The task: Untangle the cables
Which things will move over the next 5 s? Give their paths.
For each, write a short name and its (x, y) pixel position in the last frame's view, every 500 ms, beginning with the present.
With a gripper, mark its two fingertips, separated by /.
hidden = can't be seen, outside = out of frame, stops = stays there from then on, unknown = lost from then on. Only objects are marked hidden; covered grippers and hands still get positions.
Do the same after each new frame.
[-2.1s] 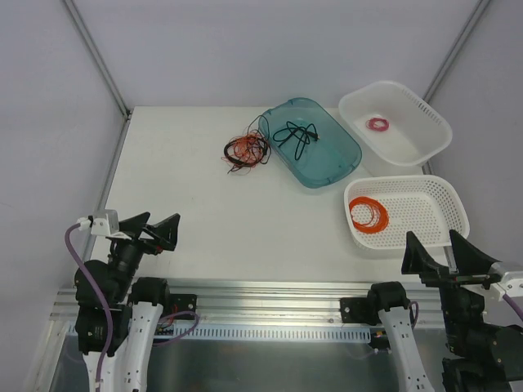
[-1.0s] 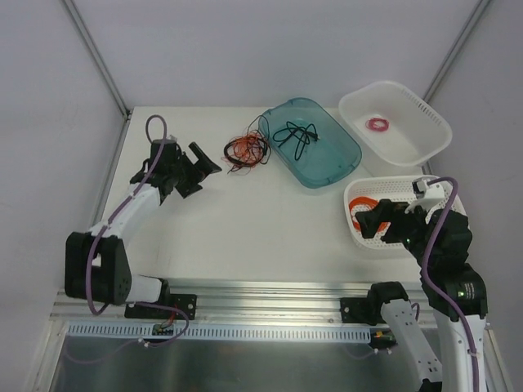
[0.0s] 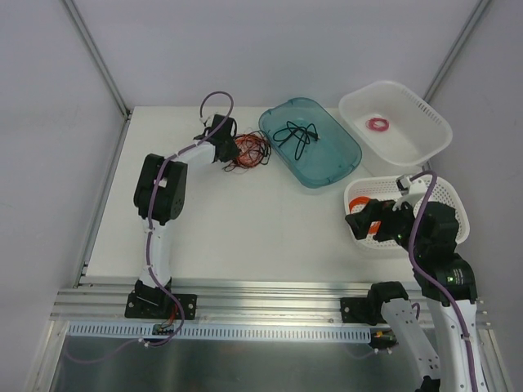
thin black cable: (249, 151) (239, 186) (253, 239) (251, 242) (258, 240) (288, 226) (343, 202) (369, 182) (348, 147) (332, 138) (318, 153)
flat black cable: (251, 151) (242, 185) (256, 239) (255, 243) (256, 243) (259, 244) (253, 242) (244, 239) stops
coiled thick black cable: (247, 151) (235, 185) (248, 236) (247, 240) (248, 240) (251, 240) (242, 235) (233, 231) stops
thin orange wire: (248, 151) (237, 184) (250, 236) (248, 241) (249, 241) (253, 243) (245, 238) (236, 232) stops
thin orange wire: (248, 152) (237, 186) (249, 238) (248, 243) (249, 243) (253, 245) (244, 240) (235, 234) stops
robot's left gripper: (235, 156)/(237, 155) (223, 190)/(223, 190) (235, 235)/(236, 235) (232, 242)/(239, 242) (233, 241)/(240, 240) (232, 241)/(239, 240) (221, 236)/(227, 236) (202, 228)/(224, 226) (184, 202)/(214, 201) (157, 213)/(189, 210) (153, 211)/(185, 207)
robot's right gripper: (347, 216)/(374, 212) (332, 223)/(355, 217) (290, 245)/(310, 234) (265, 241)/(280, 236) (283, 232)/(283, 232) (326, 195)/(326, 195) (383, 167)/(383, 167) (395, 135)/(395, 135) (364, 84)/(364, 84) (338, 95)/(338, 95) (338, 136)/(338, 136)

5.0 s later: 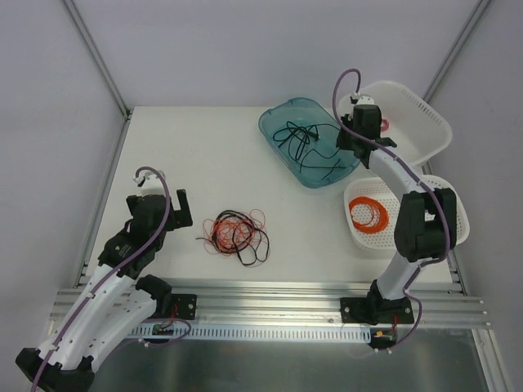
flat black cable: (244, 239) (244, 239) (244, 239) (244, 239) (244, 239) (245, 237) (245, 231) (254, 197) (262, 174) (264, 209) (262, 198)
coiled thick black cable: (233, 231) (233, 231) (233, 231) (233, 231) (233, 231) (233, 231) (233, 230) (236, 226) (241, 223) (252, 228) (252, 228)
thin orange wire: (236, 232) (236, 232) (236, 232) (236, 232) (236, 232) (236, 232) (234, 233) (241, 225) (249, 220) (261, 229) (261, 229)
thin orange wire: (235, 234) (235, 234) (235, 234) (235, 234) (235, 234) (235, 235) (234, 237) (242, 232) (251, 228) (264, 233) (264, 233)
robot's left gripper: (153, 211)/(185, 207) (154, 211)/(186, 208) (158, 211)/(189, 208) (174, 215)/(204, 216) (164, 213)/(195, 210) stops
robot's right gripper: (338, 139)/(338, 139) (329, 158)/(347, 161) (324, 140)/(353, 140) (269, 222)/(290, 211) (234, 253)/(245, 246) (236, 259)/(237, 258) (231, 220)/(231, 220) (248, 172)/(248, 172) (273, 120)/(273, 120) (254, 205)/(254, 205) (255, 158)/(255, 158)

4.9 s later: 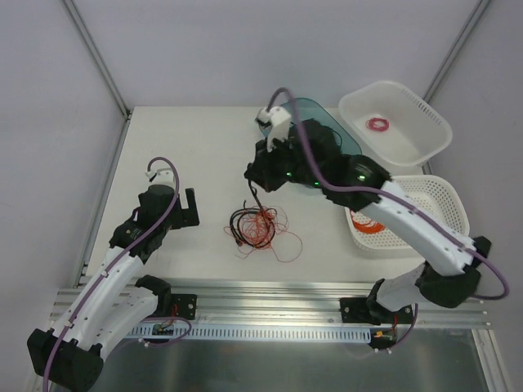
flat black cable: (256, 200) (305, 184) (282, 204) (300, 153) (336, 128) (336, 142) (329, 160) (325, 161) (325, 161) (323, 160) (320, 158)
robot's right gripper: (247, 174)/(247, 174) (279, 133)/(279, 133) (272, 169)/(272, 169) (297, 105)/(297, 105) (325, 53)/(325, 53) (323, 105)/(323, 105) (322, 143)/(338, 143) (355, 161)/(370, 164) (354, 172)/(367, 174) (358, 170)/(358, 170) (327, 145)/(327, 145)

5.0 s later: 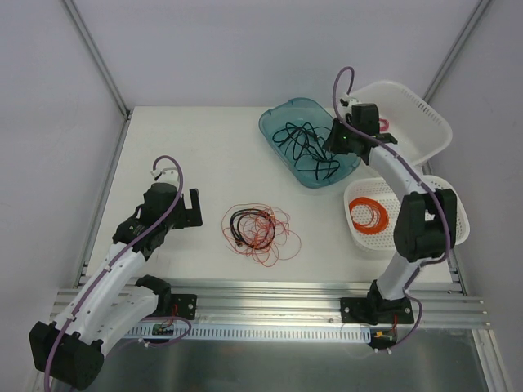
thin orange wire: (261, 234) (261, 234) (261, 234) (261, 234) (261, 234) (259, 216) (263, 188) (283, 170) (294, 181) (294, 214) (294, 229)
robot's right gripper: (325, 147)/(325, 147) (316, 159)/(333, 162) (289, 172)/(312, 168) (285, 228)/(301, 227) (288, 230)/(288, 230) (261, 178)/(261, 178) (284, 113)/(284, 113) (339, 59)/(339, 59) (342, 158)/(342, 158) (332, 220)/(352, 220) (307, 215)/(322, 213)

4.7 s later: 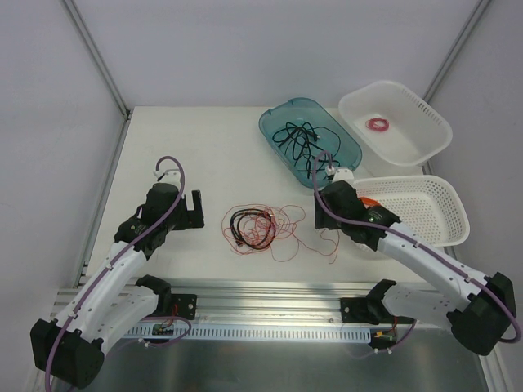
thin orange wire: (294, 229) (294, 229) (295, 217) (301, 192) (335, 164) (354, 146) (316, 186) (309, 202) (313, 200) (316, 199) (326, 202)
thin orange wire: (261, 231) (261, 231) (261, 231) (261, 231) (261, 230) (265, 229) (270, 233) (271, 234) (269, 233) stops
robot's left gripper: (173, 215)/(202, 214) (173, 215)/(202, 214) (173, 215)/(202, 214) (173, 215)/(202, 214) (172, 215)/(202, 214) (173, 215)/(202, 214) (221, 210)/(243, 220) (257, 233)/(276, 246) (303, 246)/(320, 262) (306, 253)/(315, 261) (281, 239)/(281, 239)
robot's right gripper: (318, 216)/(337, 215) (303, 214)/(315, 213) (305, 210)/(305, 210) (335, 143)/(335, 143) (383, 104)/(383, 104) (432, 67)/(432, 67) (325, 147)/(325, 147) (333, 161)/(333, 161) (342, 162)/(342, 162) (344, 167)/(344, 167) (363, 170)/(363, 170)

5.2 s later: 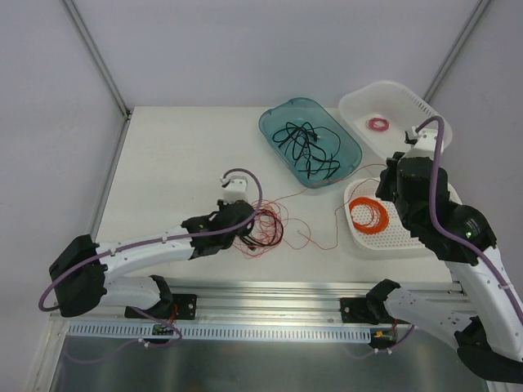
thin orange wire: (333, 204) (355, 204) (372, 181) (396, 168) (422, 193) (420, 211) (412, 217) stops
robot's left gripper: (242, 215)/(243, 215) (190, 214)/(190, 214) (187, 219)/(195, 216) (171, 204)/(200, 198) (159, 210)/(190, 207) (158, 210)/(189, 206) (158, 210)/(189, 207) (160, 210)/(191, 207) (164, 210)/(194, 209) stops
robot's right gripper: (385, 172)/(385, 172) (404, 167)/(404, 167) (416, 130)/(416, 130) (446, 99)/(446, 99) (488, 130)/(488, 130) (451, 193)/(451, 193) (425, 215)/(434, 230) (396, 174)/(421, 194) (288, 206)/(312, 201) (263, 242)/(275, 235) (261, 247)/(267, 243)

